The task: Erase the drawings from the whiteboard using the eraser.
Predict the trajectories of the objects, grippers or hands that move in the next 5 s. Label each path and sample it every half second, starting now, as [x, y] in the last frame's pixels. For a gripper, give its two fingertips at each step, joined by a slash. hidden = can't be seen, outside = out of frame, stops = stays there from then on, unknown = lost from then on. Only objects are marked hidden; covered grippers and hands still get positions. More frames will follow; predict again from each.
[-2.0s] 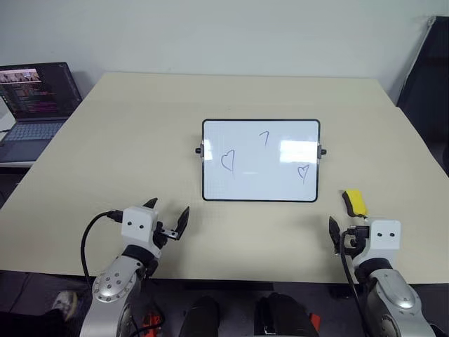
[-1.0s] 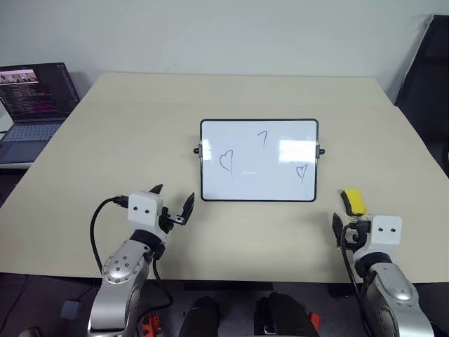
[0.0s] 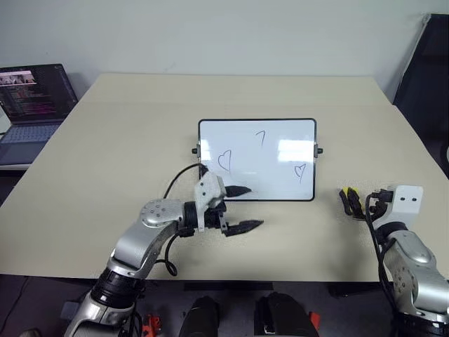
yellow and black eraser: [354, 203] [351, 201] [349, 200] [351, 199] [349, 196] [336, 182] [322, 168] [307, 162] [297, 166] [303, 185] [298, 168]
left gripper: [252, 190]/[264, 222] [269, 201]/[274, 237] [267, 200]/[273, 234] [263, 197]/[270, 231] [260, 193]/[268, 227] [253, 181]/[264, 212] [246, 169]/[260, 197] [244, 165]/[260, 192] [245, 162]/[260, 190] [240, 162]/[256, 189] [239, 161]/[255, 188]
right gripper: [349, 187]/[380, 191] [341, 185]/[372, 187] [337, 190]/[368, 188] [339, 189]/[364, 188] [337, 186]/[358, 185] [323, 172]/[344, 173] [309, 159]/[330, 160] [295, 155]/[315, 156] [284, 159]/[305, 159] [290, 180]/[310, 179] [284, 163]/[305, 161]

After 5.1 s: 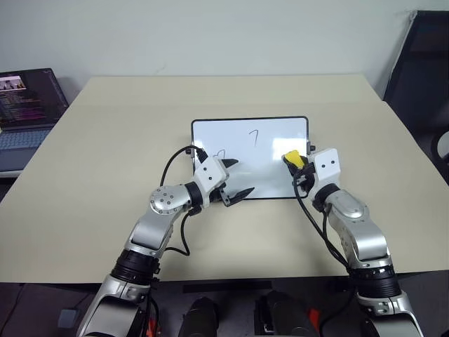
yellow and black eraser: [296, 163] [298, 173] [305, 179] [295, 157] [270, 140] [262, 141] [266, 150] [262, 141] [253, 139] [261, 148] [272, 149]
left gripper: [239, 161]/[255, 187] [239, 161]/[256, 187] [241, 160]/[258, 186] [220, 145]/[243, 167] [214, 143]/[238, 164] [214, 142]/[238, 164] [214, 142]/[238, 164] [215, 141]/[239, 163] [214, 141]/[238, 163] [215, 140]/[239, 162] [212, 143]/[237, 164]
right gripper: [283, 157]/[303, 156] [285, 168]/[304, 166] [291, 174]/[311, 172] [282, 151]/[302, 149] [257, 136]/[276, 133] [249, 138]/[268, 134] [253, 148]/[272, 143] [249, 138]/[268, 134] [241, 137]/[259, 132] [249, 146]/[267, 142] [258, 146]/[278, 142]

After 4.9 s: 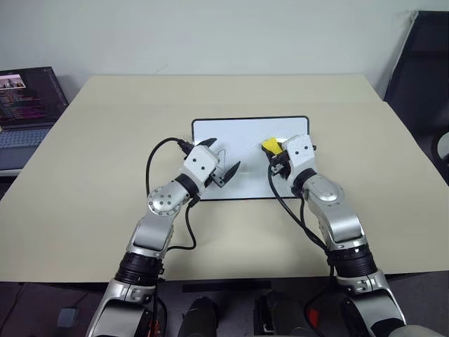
yellow and black eraser: [274, 150] [261, 148] [236, 145] [222, 149] [228, 151] [222, 138] [219, 159] [232, 172] [230, 167] [222, 155] [232, 171]
left gripper: [217, 138]/[241, 161] [193, 160]/[221, 177] [185, 167]/[214, 182] [195, 163]/[222, 180] [196, 165]/[223, 182] stops
right gripper: [261, 146]/[281, 143] [247, 145]/[266, 140] [223, 143]/[241, 137] [210, 149]/[227, 141] [216, 151]/[233, 143] [210, 138]/[227, 131] [208, 160]/[224, 152] [222, 174]/[237, 164] [220, 169]/[235, 159] [211, 157]/[226, 147] [222, 173]/[236, 162]

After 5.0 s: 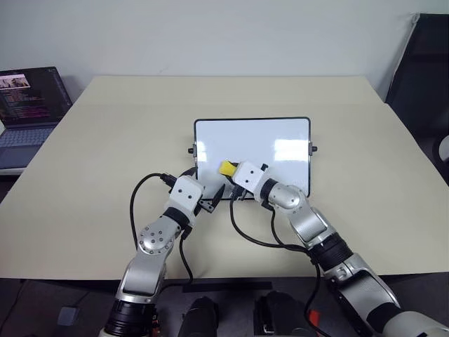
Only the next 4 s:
yellow and black eraser: [232, 171] [246, 172] [286, 181] [326, 191] [356, 197] stops
left gripper: [198, 166]/[225, 183] [206, 165]/[232, 183] [231, 176]/[249, 199] [256, 187]/[267, 215] [275, 195]/[281, 229] [274, 195]/[279, 229] [266, 191]/[274, 222] [220, 179]/[242, 197] [168, 205]/[199, 211]
right gripper: [222, 173]/[236, 162] [236, 174]/[250, 164] [275, 180]/[291, 172] [314, 185]/[332, 180] [344, 188]/[365, 185] [341, 188]/[366, 183] [339, 191]/[372, 186] [338, 201]/[371, 198] [323, 217]/[356, 218]

